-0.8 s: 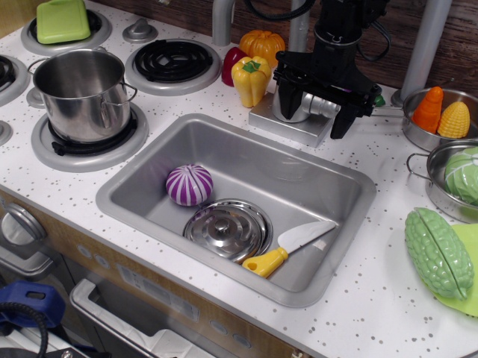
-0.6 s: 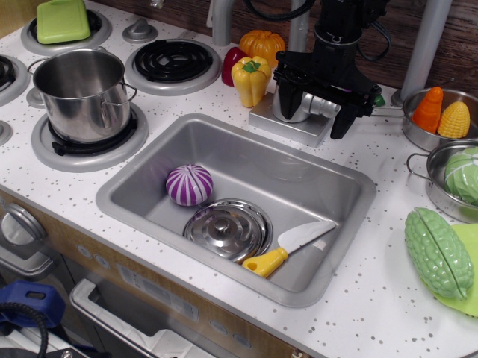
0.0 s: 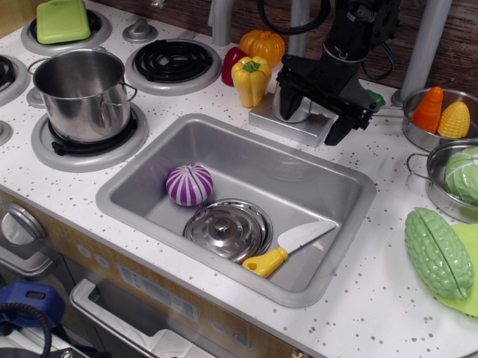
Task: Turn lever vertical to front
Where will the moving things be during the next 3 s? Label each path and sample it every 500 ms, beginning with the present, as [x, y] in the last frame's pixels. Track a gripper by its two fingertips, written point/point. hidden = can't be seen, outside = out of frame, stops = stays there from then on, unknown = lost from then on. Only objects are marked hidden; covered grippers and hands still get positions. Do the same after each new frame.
silver faucet lever: [334, 85] [334, 85] [334, 85] [334, 85] [331, 89] [326, 101] [323, 113]
black robot gripper: [285, 120]/[330, 145] [299, 90]/[346, 112] [308, 76]/[354, 96] [320, 74]/[349, 87] [317, 85]/[343, 96] [309, 105]/[336, 113] [304, 125]/[331, 130]

